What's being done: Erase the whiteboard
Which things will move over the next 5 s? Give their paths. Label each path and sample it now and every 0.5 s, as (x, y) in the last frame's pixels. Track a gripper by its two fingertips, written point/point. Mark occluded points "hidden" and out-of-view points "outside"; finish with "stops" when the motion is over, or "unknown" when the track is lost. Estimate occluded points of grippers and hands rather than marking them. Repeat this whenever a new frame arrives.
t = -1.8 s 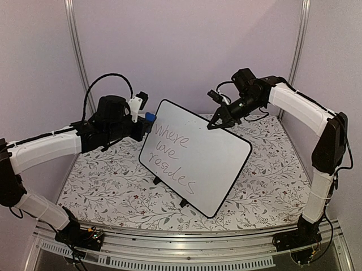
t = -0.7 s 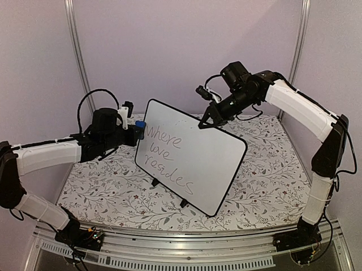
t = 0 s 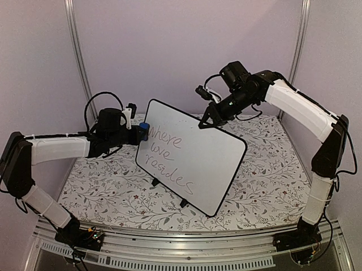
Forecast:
blue eraser: (144, 132) (143, 139) (144, 142) (145, 131) (144, 140) (147, 136) (148, 138) (147, 143) (147, 141) (148, 139) (149, 133)
robot's left gripper: (141, 131)/(144, 131) (142, 138)/(145, 138) (142, 143)/(145, 143) (144, 128)/(147, 128) (141, 141)/(144, 141) (145, 130)/(148, 130) (146, 139)/(149, 139) (145, 141)/(148, 141) (148, 132)/(151, 132) (146, 145)/(148, 145) (149, 129)/(152, 129)

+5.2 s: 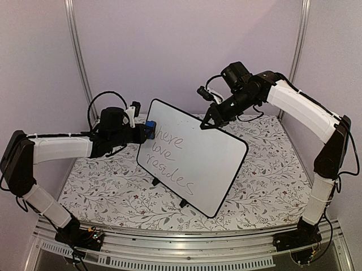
blue eraser: (150, 130) (149, 137) (151, 133) (151, 141) (152, 141) (154, 135) (153, 141) (155, 138) (154, 147) (156, 142) (157, 139)
robot's left gripper: (149, 130)/(152, 130) (146, 145)/(149, 145) (150, 130)/(153, 130) (150, 144)/(153, 144) (150, 140)/(153, 141) (152, 134)/(155, 134) (151, 144)/(154, 144) (154, 134)/(157, 134) (153, 147)/(156, 147) (157, 134)/(160, 134) (156, 136)/(159, 136)

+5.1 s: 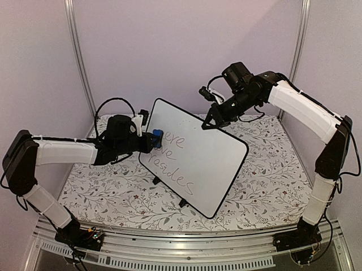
blue eraser: (157, 139) (156, 141) (160, 133) (161, 143) (161, 144) (161, 144) (159, 141) (159, 147) (163, 140) (166, 136) (167, 136)
robot's left gripper: (156, 139)/(159, 139) (155, 142)/(158, 142) (159, 131)/(162, 132) (160, 144)/(163, 144) (160, 147)/(163, 148) (158, 142)/(161, 142) (158, 139)/(161, 139) (158, 148)/(161, 149) (164, 136)/(167, 136) (165, 143)/(168, 143) (164, 149)/(167, 150)

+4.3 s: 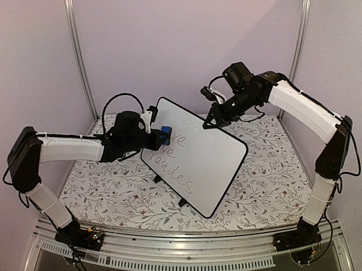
blue eraser: (165, 136) (167, 136) (168, 136) (169, 138) (164, 150) (166, 143) (168, 143) (168, 144) (171, 137) (169, 145) (172, 140)
robot's left gripper: (165, 136)/(168, 137) (164, 149)/(167, 150) (167, 141)/(170, 141) (168, 137)/(171, 138) (162, 151)/(165, 151) (166, 139)/(169, 140) (167, 143)/(170, 143) (166, 146)/(169, 146) (170, 136)/(173, 137) (168, 147)/(171, 147) (170, 142)/(173, 143)

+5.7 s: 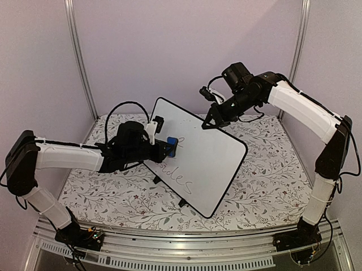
blue eraser: (171, 147) (172, 147) (174, 142) (174, 142) (175, 142) (173, 147) (174, 147) (176, 144) (175, 149) (173, 156) (175, 153)
robot's left gripper: (170, 147)/(173, 148) (170, 147)/(173, 148) (172, 142)/(175, 142) (169, 153)/(171, 154) (173, 141)/(176, 142) (173, 141)/(176, 142) (171, 152)/(174, 152) (174, 143)/(177, 144) (176, 141)/(179, 142) (170, 160)/(173, 161) (175, 149)/(178, 150)

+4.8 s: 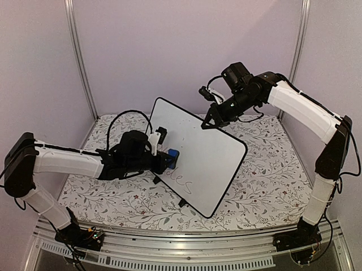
blue eraser: (172, 159) (179, 145) (177, 149) (173, 157) (168, 154) (165, 145) (159, 150) (147, 144) (146, 152) (145, 158) (148, 145)
robot's left gripper: (171, 158)/(174, 159) (177, 141)/(180, 142) (175, 147)/(179, 148) (171, 160)/(174, 161) (162, 154)/(165, 155) (164, 142)/(167, 142) (158, 149)/(161, 150) (144, 143)/(147, 143) (145, 152)/(148, 152) (144, 159)/(147, 159) (147, 145)/(149, 145)

